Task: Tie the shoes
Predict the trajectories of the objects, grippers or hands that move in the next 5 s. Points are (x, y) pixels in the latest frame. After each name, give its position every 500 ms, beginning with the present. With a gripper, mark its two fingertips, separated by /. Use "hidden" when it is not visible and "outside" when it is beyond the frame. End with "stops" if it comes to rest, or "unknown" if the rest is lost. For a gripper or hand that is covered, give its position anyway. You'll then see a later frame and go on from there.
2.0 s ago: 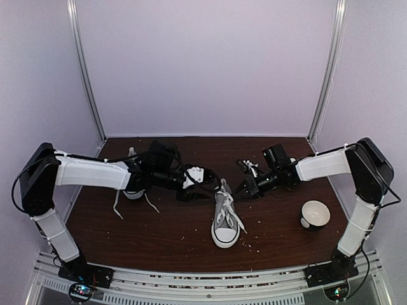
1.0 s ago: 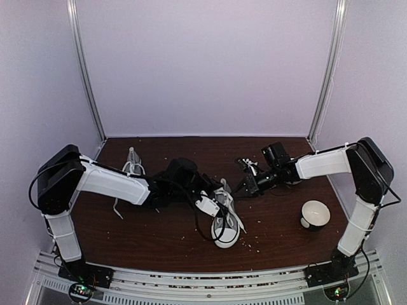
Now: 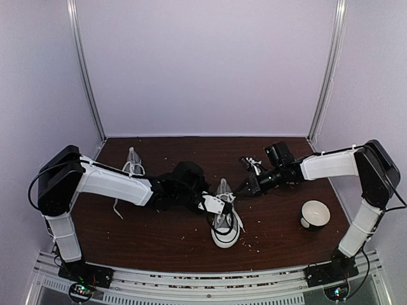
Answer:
robot's left gripper: (215, 197)/(215, 197) (210, 200)/(210, 200) (206, 202)/(206, 202) (204, 198)/(204, 209) (228, 175)/(230, 184) (233, 194)/(236, 200) (229, 194)/(231, 201) (228, 199)/(229, 203) (227, 202)/(227, 204) stops
robot's right gripper: (235, 194)/(235, 194) (241, 195)/(241, 195) (245, 201)/(245, 201) (241, 200)/(241, 200) (239, 197)/(239, 197) (240, 196)/(240, 196) (240, 193)/(240, 193) (242, 194)/(242, 194) (248, 195)/(248, 195) (232, 190)/(238, 194) (233, 199)/(233, 199)

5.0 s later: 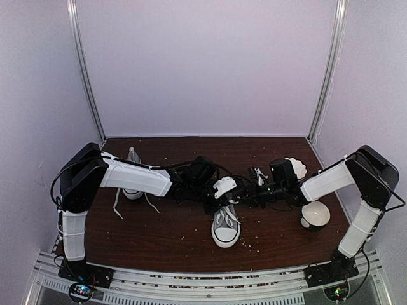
robot's left gripper: (227, 202)/(228, 203) (226, 201)/(226, 203) (222, 200)/(224, 205) (209, 196)/(211, 211) (214, 198)/(214, 215) (217, 207)/(217, 216) (219, 209)/(220, 214) (217, 208)/(217, 208) (203, 207)/(203, 207) (199, 206)/(199, 206) (199, 206)/(199, 206)
robot's right gripper: (233, 199)/(233, 199) (238, 199)/(238, 199) (241, 201)/(241, 201) (239, 201)/(239, 201) (239, 201)/(239, 201) (238, 200)/(238, 201) (238, 201)/(238, 201) (239, 202)/(239, 202) (240, 204)/(240, 204) (240, 206)/(240, 206) (242, 209)/(242, 209)

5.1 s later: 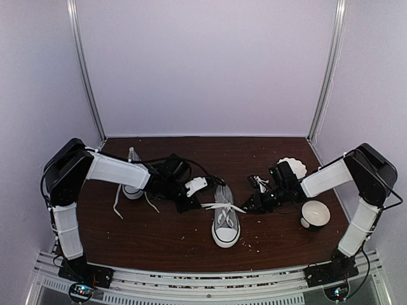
robot's left gripper: (199, 207)/(199, 207) (205, 212)/(205, 212) (205, 212)/(205, 212) (205, 212)/(205, 213) (205, 213)/(205, 213) (204, 208)/(206, 216) (213, 183)/(216, 193) (216, 179)/(222, 186) stops
robot's right gripper: (241, 209)/(241, 209) (243, 197)/(249, 198) (236, 200)/(242, 199) (224, 208)/(230, 206) (226, 210)/(228, 209) (228, 209)/(228, 209) (229, 214)/(229, 214) (229, 219)/(229, 219) (236, 229)/(236, 229) (233, 233)/(233, 233) (223, 236)/(228, 234)

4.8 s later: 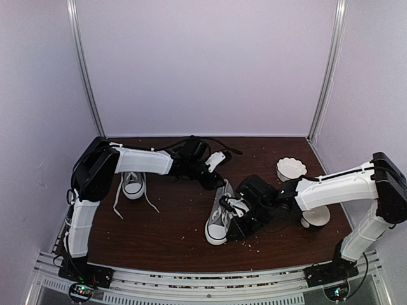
robot's left gripper: (219, 178)/(224, 185) (216, 166)/(222, 174) (223, 182)/(231, 194) (226, 186)/(233, 194) (225, 191)/(231, 198) (227, 196)/(227, 196) (218, 196)/(218, 196) (212, 197)/(212, 197) (203, 196)/(203, 196) stops
robot's right gripper: (227, 238)/(227, 238) (241, 199)/(250, 199) (239, 209)/(248, 213) (230, 206)/(236, 213) (231, 209)/(236, 215) (230, 211)/(235, 218) (231, 213)/(234, 217) (235, 216)/(235, 216) (236, 216)/(236, 216) (236, 224)/(236, 224) (236, 226)/(236, 226)

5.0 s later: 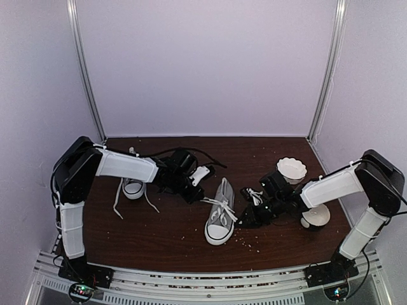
robot's left gripper: (202, 197)/(202, 197) (202, 199)/(202, 199) (203, 200)/(203, 200) (196, 197)/(202, 204) (204, 187)/(206, 195) (216, 189)/(217, 197) (221, 192)/(222, 197) (221, 197)/(221, 197) (218, 199)/(218, 199) (221, 189)/(223, 196) (221, 198)/(222, 202)
robot's right gripper: (236, 226)/(236, 226) (237, 228)/(237, 228) (237, 228)/(237, 228) (243, 224)/(248, 223) (234, 205)/(238, 204) (233, 210)/(236, 209) stops

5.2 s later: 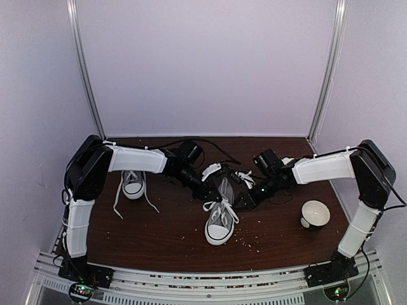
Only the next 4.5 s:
robot's left gripper: (221, 199)/(221, 201) (222, 198)/(222, 200) (222, 196)/(223, 199) (224, 197)/(224, 197) (222, 197)/(222, 197) (216, 195)/(217, 195) (217, 193)/(218, 196) (219, 190)/(220, 193) (220, 192)/(220, 194) (220, 193)/(220, 193)
robot's right gripper: (233, 208)/(233, 208) (234, 209)/(234, 209) (234, 209)/(234, 209) (234, 209)/(234, 209) (236, 210)/(236, 210) (241, 215)/(241, 215) (233, 207)/(235, 206) (230, 208)/(232, 207) (229, 207)/(229, 207) (233, 206)/(235, 205)

